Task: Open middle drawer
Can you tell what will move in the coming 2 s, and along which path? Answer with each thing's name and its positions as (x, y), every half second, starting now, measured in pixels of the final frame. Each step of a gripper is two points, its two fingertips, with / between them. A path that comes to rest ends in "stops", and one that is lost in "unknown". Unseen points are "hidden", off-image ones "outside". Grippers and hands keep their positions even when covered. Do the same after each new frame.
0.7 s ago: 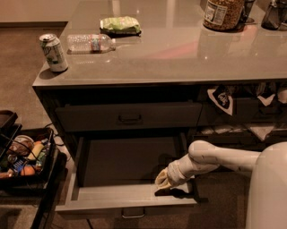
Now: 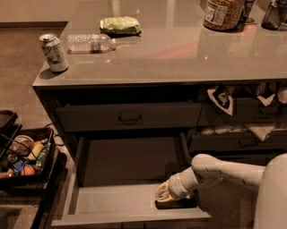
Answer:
robot gripper: (156, 198)/(158, 202) (157, 191)/(159, 196) (162, 183)/(165, 188) (173, 179)/(175, 183) (184, 174)/(185, 178)

